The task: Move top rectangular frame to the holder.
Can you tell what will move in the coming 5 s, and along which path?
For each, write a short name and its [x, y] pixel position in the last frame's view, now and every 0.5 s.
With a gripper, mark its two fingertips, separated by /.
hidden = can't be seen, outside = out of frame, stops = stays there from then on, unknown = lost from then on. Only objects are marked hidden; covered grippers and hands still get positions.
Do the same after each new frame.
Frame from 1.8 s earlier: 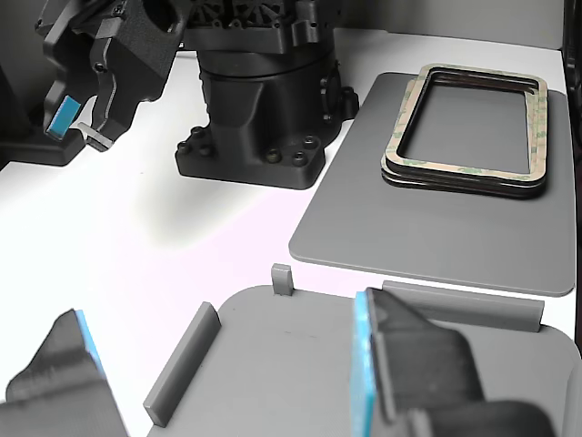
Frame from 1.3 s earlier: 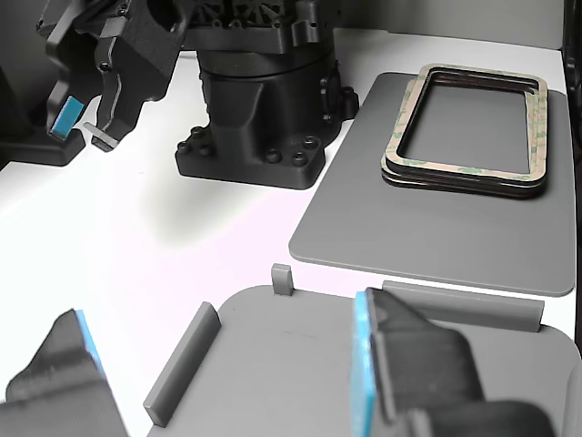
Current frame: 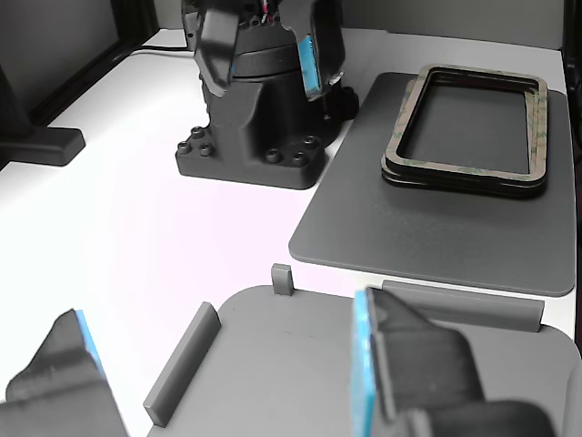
rectangular frame with adhesive backing: [476, 120] [476, 120] [476, 120] [476, 120] [476, 120] [476, 120] [476, 120] [476, 120] [477, 118] [477, 117] [497, 118]
left gripper: [221, 93]/[314, 97] [335, 110]/[394, 101] [448, 128]/[474, 104] [519, 150]/[524, 116] [518, 169]/[523, 136] [507, 174]/[513, 146] [496, 180]/[503, 156] [488, 182]/[495, 162] [486, 180]/[491, 163] [483, 178]/[487, 164] [477, 172]/[484, 161]

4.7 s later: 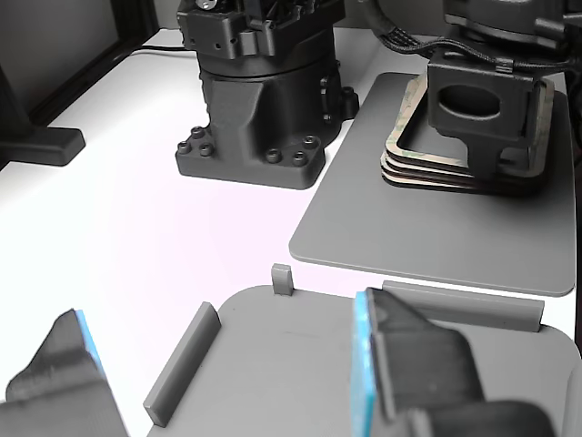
rectangular frame with adhesive backing: [477, 117] [510, 118] [542, 120] [575, 122] [499, 216] [424, 311] [391, 346] [369, 366] [375, 368] [372, 370] [369, 371]
left gripper: [482, 178]/[486, 165] [474, 169]/[482, 159] [466, 161]/[479, 153] [458, 152]/[476, 147] [326, 227]/[345, 227] [194, 301]/[214, 306] [154, 338]/[175, 345] [138, 366]/[160, 374] [155, 373]/[175, 381] stops

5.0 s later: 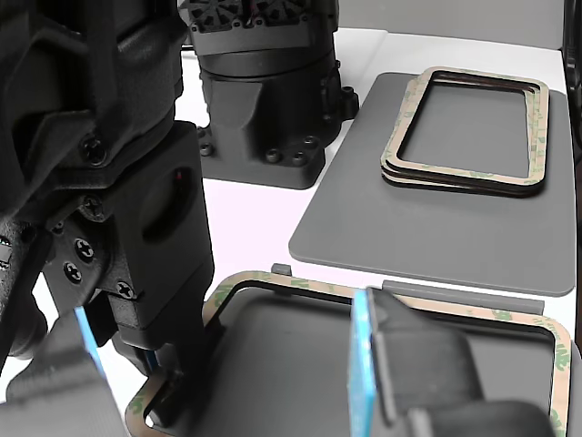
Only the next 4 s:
rectangular frame with adhesive backing: [369, 371] [371, 377] [374, 383] [375, 387] [377, 390] stops
left gripper: [152, 377]/[172, 384] [156, 382]/[177, 389] [161, 387]/[182, 393] [138, 371]/[180, 390] [115, 355]/[178, 387] [92, 340]/[176, 383] outside outside [53, 145]/[96, 159]

